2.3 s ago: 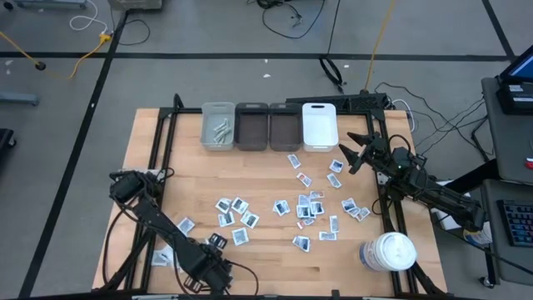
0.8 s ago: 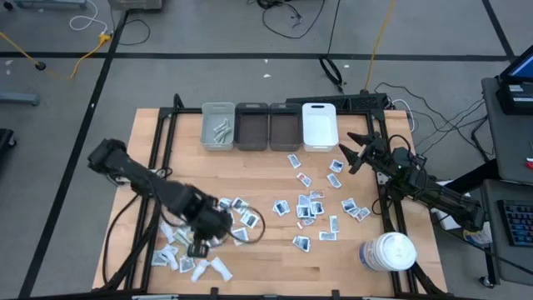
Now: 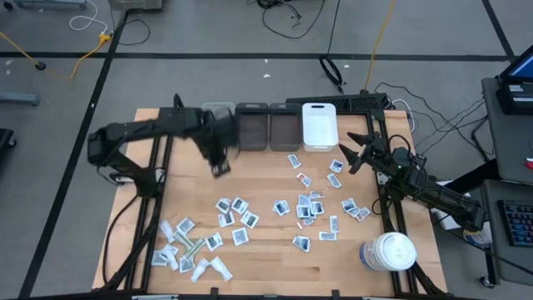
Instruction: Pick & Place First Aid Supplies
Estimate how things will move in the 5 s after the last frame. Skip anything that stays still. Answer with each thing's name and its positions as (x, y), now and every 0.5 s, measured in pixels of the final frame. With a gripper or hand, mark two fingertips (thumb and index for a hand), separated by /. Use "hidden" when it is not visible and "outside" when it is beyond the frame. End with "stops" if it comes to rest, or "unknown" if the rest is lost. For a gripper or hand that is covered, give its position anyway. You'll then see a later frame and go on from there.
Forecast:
robot's left gripper: (222, 161)/(222, 161) (208, 117)/(208, 117) (217, 123)/(217, 123) (221, 126)/(222, 127) (216, 123)/(225, 130) (205, 126)/(213, 137) (219, 139)/(223, 152) (234, 179)/(231, 195) (216, 235)/(205, 250) (198, 259)/(184, 273) (205, 259)/(191, 271)

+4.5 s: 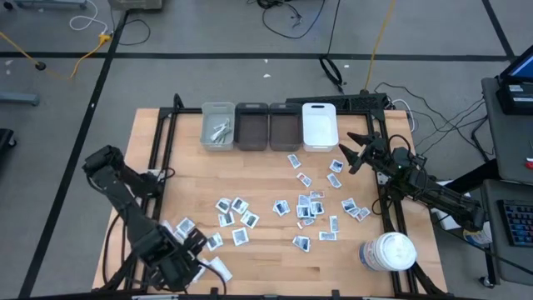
robot's left gripper: (198, 259)/(184, 273) (205, 259)/(191, 271) (210, 259)/(197, 270) (210, 257)/(198, 268) (205, 260)/(202, 263) (202, 258)/(201, 258) (198, 249)/(198, 249) (222, 214)/(222, 214) (229, 151)/(229, 151) (211, 113)/(211, 114) (218, 120)/(218, 120)

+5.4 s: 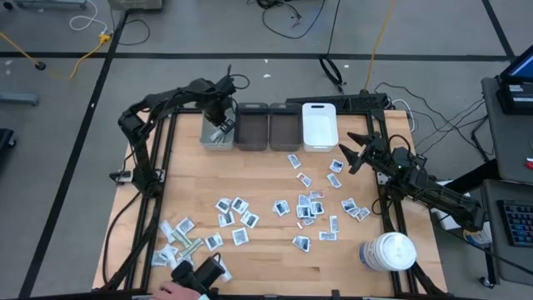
robot's left gripper: (218, 123)/(219, 124) (213, 120)/(222, 127) (211, 115)/(221, 125) (207, 115)/(217, 126) (226, 140)/(230, 154) (234, 182)/(229, 200) (220, 226)/(207, 242) (217, 239)/(203, 254) (222, 250)/(208, 265) (219, 258)/(205, 272) (225, 257)/(212, 269)

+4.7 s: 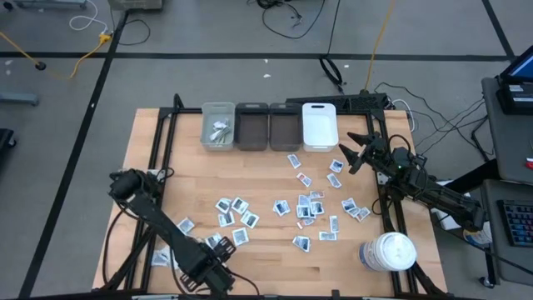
human hand: outside outside outside outside outside outside outside outside (150, 297)/(160, 287) (170, 295)/(172, 285) (173, 294)/(175, 283)
robot's left gripper: (222, 259)/(209, 271) (226, 260)/(214, 271) (223, 263)/(219, 267) (221, 261)/(221, 261) (215, 246)/(214, 246) (222, 209)/(222, 209) (228, 159)/(228, 159) (211, 124)/(211, 124) (209, 120)/(209, 120) (217, 123)/(217, 123) (217, 126)/(218, 127)

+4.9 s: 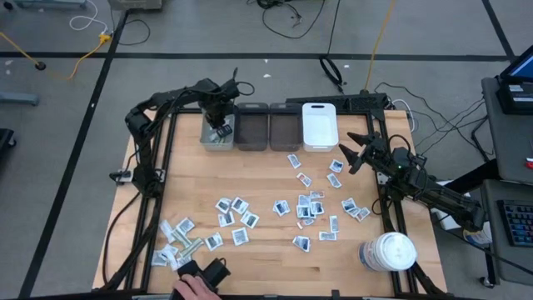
robot's left gripper: (217, 127)/(217, 127) (215, 123)/(220, 131) (208, 119)/(215, 128) (212, 120)/(219, 130) (228, 138)/(230, 152) (234, 170)/(229, 185) (227, 189)/(228, 206) (217, 197)/(223, 212) (195, 215)/(202, 229) (182, 228)/(190, 242) (187, 234)/(194, 249)

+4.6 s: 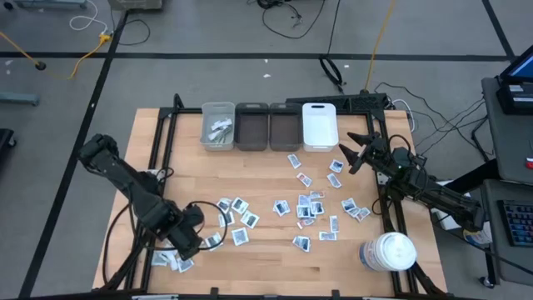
long pale green packet: hidden hidden hidden hidden hidden hidden hidden (182, 225) (201, 186) (201, 149) (206, 134)
robot's left gripper: (182, 228)/(190, 242) (188, 236)/(196, 250) (193, 238)/(200, 252) (197, 239)/(202, 251) (202, 249)/(202, 249) (195, 244)/(195, 245) (189, 248)/(189, 248) (196, 231)/(196, 231) (212, 188)/(212, 188) (203, 147)/(203, 147) (207, 129)/(207, 129)

